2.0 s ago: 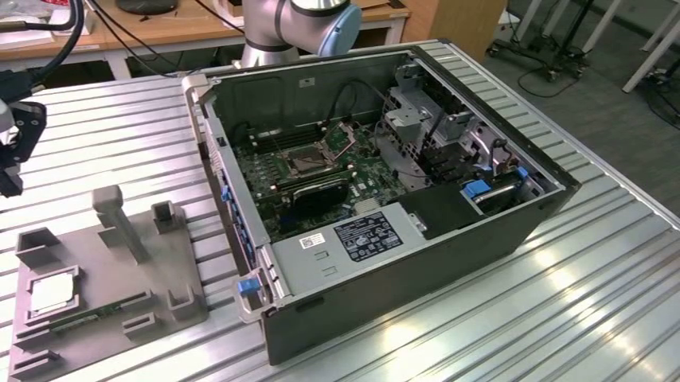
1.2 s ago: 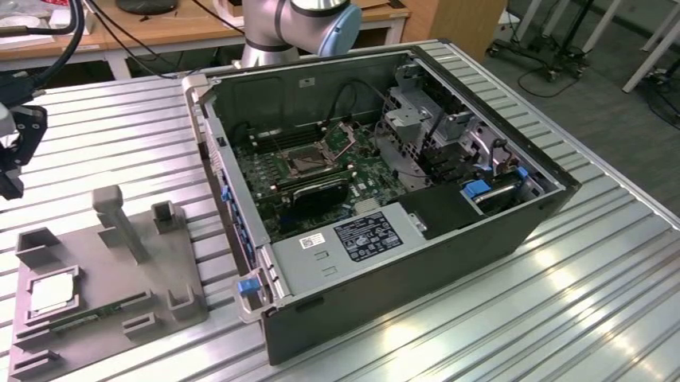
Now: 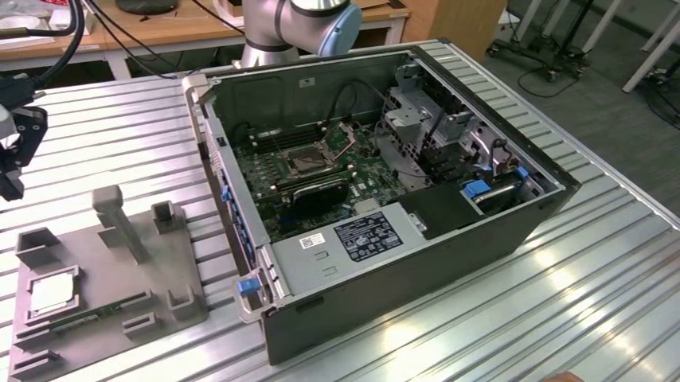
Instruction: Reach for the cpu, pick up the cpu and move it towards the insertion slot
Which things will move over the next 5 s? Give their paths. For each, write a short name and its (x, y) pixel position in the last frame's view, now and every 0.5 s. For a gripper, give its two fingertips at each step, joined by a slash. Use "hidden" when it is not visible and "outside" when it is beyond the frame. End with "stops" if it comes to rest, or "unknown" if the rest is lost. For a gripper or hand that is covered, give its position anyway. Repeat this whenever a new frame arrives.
gripper: (138, 212)/(137, 212) (138, 212)/(137, 212) (138, 212)/(137, 212) (138, 212)/(137, 212) (134, 214)/(134, 214) (131, 219)/(111, 222) (137, 225)/(103, 230) (138, 237)/(104, 242) (139, 242)/(105, 247) stops

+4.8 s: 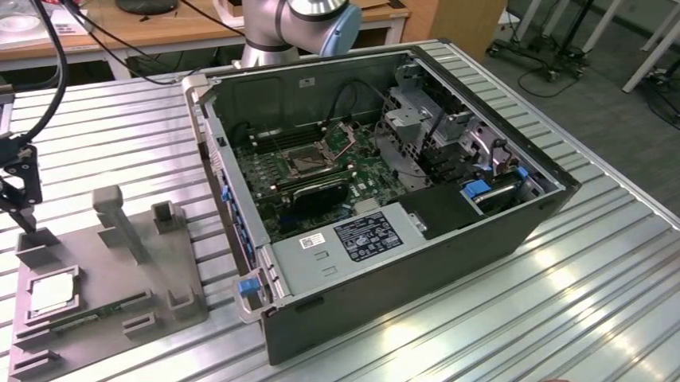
gripper: (142, 241)/(101, 248) (143, 243)/(102, 249) (144, 245)/(104, 252) (144, 246)/(104, 252) (144, 247)/(104, 253) (144, 249)/(104, 256) (144, 250)/(104, 257) stops

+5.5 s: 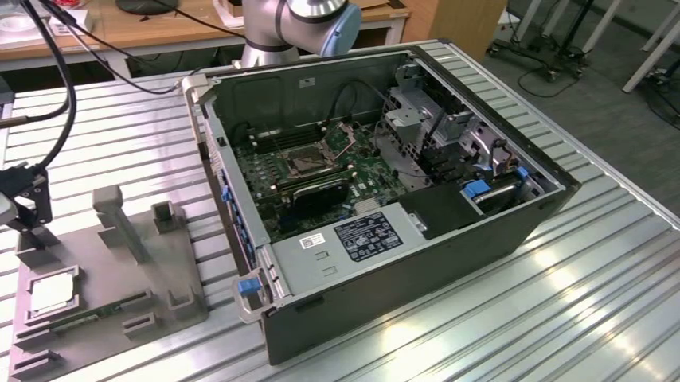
gripper: (145, 256)/(106, 263) (145, 258)/(106, 264) (145, 260)/(106, 266) (145, 262)/(107, 268) (146, 263)/(107, 270) (146, 265)/(107, 272) (146, 268)/(108, 275) (147, 270)/(109, 277) (148, 272)/(110, 279) stops

